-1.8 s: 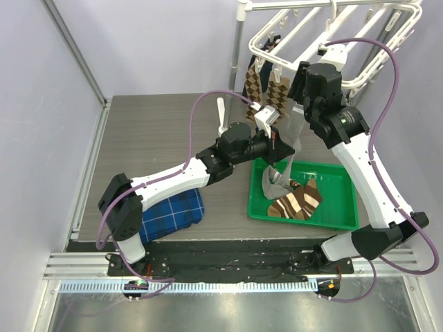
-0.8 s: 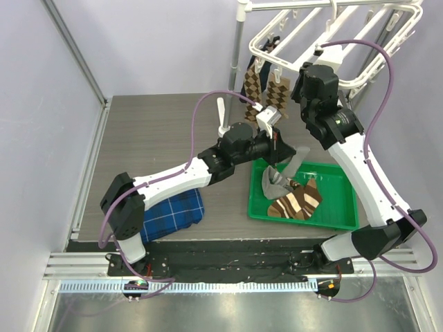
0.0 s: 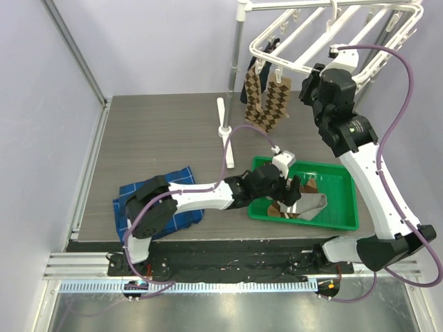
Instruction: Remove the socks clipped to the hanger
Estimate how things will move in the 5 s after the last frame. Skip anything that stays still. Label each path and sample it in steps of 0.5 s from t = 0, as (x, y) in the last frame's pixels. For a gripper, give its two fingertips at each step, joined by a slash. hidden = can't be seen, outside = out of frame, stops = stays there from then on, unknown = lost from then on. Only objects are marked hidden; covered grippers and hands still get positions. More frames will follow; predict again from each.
brown argyle sock: (275, 102) (275, 102) (277, 100) (278, 99) (278, 101) (277, 102) (276, 101) (276, 99) (277, 101) (281, 114) (282, 116)
robot's left gripper: (283, 184)/(300, 195) (270, 124)/(295, 131) (265, 110)/(289, 116) (285, 106)/(285, 106) (282, 114)/(286, 116) (273, 109)/(293, 115) (263, 99)/(288, 101) (262, 101)/(286, 104) (276, 109)/(277, 109) (287, 116)/(287, 116) (284, 123)/(284, 123)
robot's right gripper: (308, 82)/(314, 84) (308, 81)/(315, 82) (307, 81)/(313, 82) (307, 81)/(313, 82) (313, 79)/(319, 81) (313, 79)/(319, 81) (311, 79)/(317, 81) (310, 78)/(316, 79) (309, 80)/(315, 82) (308, 86)/(326, 89) (293, 81)/(308, 84)

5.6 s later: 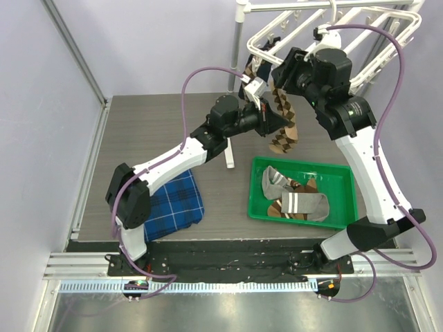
brown argyle sock: (284, 119) (285, 118) (286, 119) (286, 119) (285, 118) (286, 119) (285, 139) (283, 171) (283, 181) (283, 187) (281, 183)
brown argyle sock: (250, 91) (251, 91) (253, 90) (253, 90) (255, 89) (257, 87) (258, 88) (259, 90) stops
navy sock: (254, 72) (257, 71) (259, 70) (256, 71) (258, 70) (263, 69) (265, 70) (266, 71) (267, 72) (267, 72) (263, 75)
navy sock: (265, 65) (267, 64) (268, 64) (268, 64) (269, 64) hidden hidden (273, 68) stops
white clip hanger: (334, 41) (335, 42) (337, 42) (337, 42) (338, 42) (341, 43) (342, 43) (343, 43) (344, 42) stops
robot's left gripper: (288, 121)/(288, 121) (289, 120)/(289, 120) (290, 120)/(290, 120) (289, 120)/(289, 120) (289, 119)/(289, 119) (290, 119)/(290, 119) (290, 121)/(290, 121) (285, 167)/(285, 167) (292, 193)/(293, 193) (287, 173)/(303, 182) (273, 151)/(295, 160)
robot's right gripper: (274, 72)/(289, 75) (268, 74)/(282, 77) (268, 73)/(283, 75) (273, 73)/(285, 76) (270, 74)/(285, 76) (280, 69)/(284, 70) (279, 66)/(282, 66) (279, 67)/(283, 68) (281, 67)/(285, 68) (285, 68)/(289, 69) (287, 65)/(291, 66)

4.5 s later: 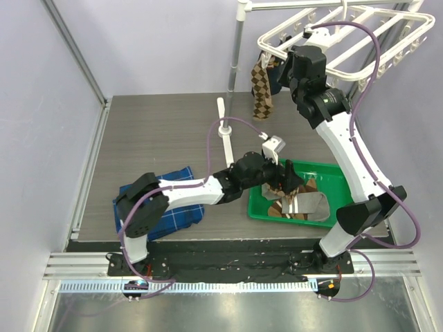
brown argyle sock: (262, 90) (261, 87) (259, 85) (259, 84) (261, 88) (266, 106) (270, 113) (273, 118) (275, 119) (278, 120) (278, 124)
navy sock: (267, 72) (263, 75) (263, 75) (262, 74) (265, 72) (262, 68) (259, 68) (262, 71) (260, 75) stops
robot's left gripper: (287, 171)/(303, 180) (273, 147)/(295, 156) (260, 108)/(285, 112) (262, 98)/(283, 100) (262, 107)/(262, 107) (265, 108)/(265, 108) (272, 117)/(273, 117) (275, 118)/(275, 118) (278, 119)/(278, 119) stops
robot's right gripper: (285, 68)/(289, 69) (287, 65)/(291, 66) (288, 65)/(292, 66) (288, 66)/(291, 67) (288, 69)/(296, 70) (301, 75)/(314, 78) (274, 61)/(287, 64) (265, 65)/(276, 68) (261, 68)/(274, 70) (259, 66)/(272, 68) (265, 65)/(270, 65)

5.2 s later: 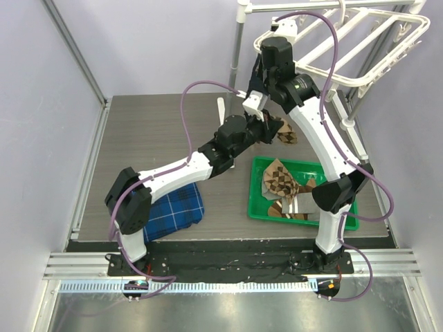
brown argyle sock: (279, 129) (280, 160) (285, 178) (285, 177) (283, 177) stops
navy sock: (258, 78) (255, 80) (251, 82) (252, 83) (252, 86) (265, 84) (256, 82) (256, 78) (262, 82) (262, 82) (267, 85)
navy sock: hidden (266, 75) (261, 77) (263, 79) (261, 82) (274, 78) (265, 74) (262, 70) (268, 70) stops
white clip hanger: (341, 44) (340, 44) (338, 44) (338, 43) (339, 43) (341, 42) (329, 41) (330, 39) (334, 37) (335, 35) (338, 31)
robot's left gripper: (282, 121)/(282, 121) (285, 153)/(285, 153) (294, 189)/(295, 189) (288, 182)/(303, 191) (279, 178)/(299, 189) (264, 161)/(287, 173) (238, 111)/(262, 117) (230, 110)/(251, 114) (224, 104)/(245, 106) (220, 98)/(239, 99) (216, 96)/(236, 97)
robot's right gripper: (267, 64)/(269, 64) (264, 63)/(267, 64) (264, 62)/(268, 62) (262, 65)/(266, 65) (269, 63)/(272, 63) (272, 60)/(275, 60) (268, 62)/(271, 62) (274, 66)/(277, 66) (283, 68)/(285, 68) (285, 68)/(288, 68) (304, 69)/(306, 69)

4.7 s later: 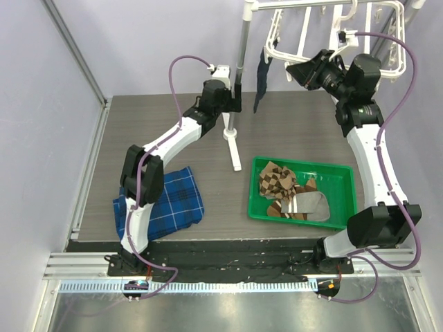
navy sock: (262, 82) (270, 87) (292, 87) (289, 94) (295, 93) (290, 93) (291, 90) (289, 100) (291, 107) (293, 112) (294, 115)
navy sock: (267, 71) (269, 74) (285, 76) (278, 85) (287, 82) (280, 84) (282, 84) (278, 82) (284, 79) (283, 83) (280, 81)
white clip hanger: (336, 35) (339, 29) (347, 26) (347, 28) (347, 29) stops
robot's left gripper: (220, 97)/(239, 99) (216, 96)/(236, 97) (213, 95)/(233, 95) (213, 95)/(233, 96) (238, 91)/(259, 96) (274, 113)/(296, 123) (288, 109)/(291, 110) (289, 112)/(289, 112) (294, 125)/(294, 125) stops
robot's right gripper: (291, 68)/(293, 68) (309, 71)/(312, 71) (331, 71)/(337, 73) (335, 74)/(345, 76) (336, 76)/(346, 79) (336, 76)/(346, 79) (334, 77)/(345, 80) (339, 67)/(355, 72) (320, 68)/(332, 72) (291, 77)/(305, 80) (294, 77)/(309, 80)

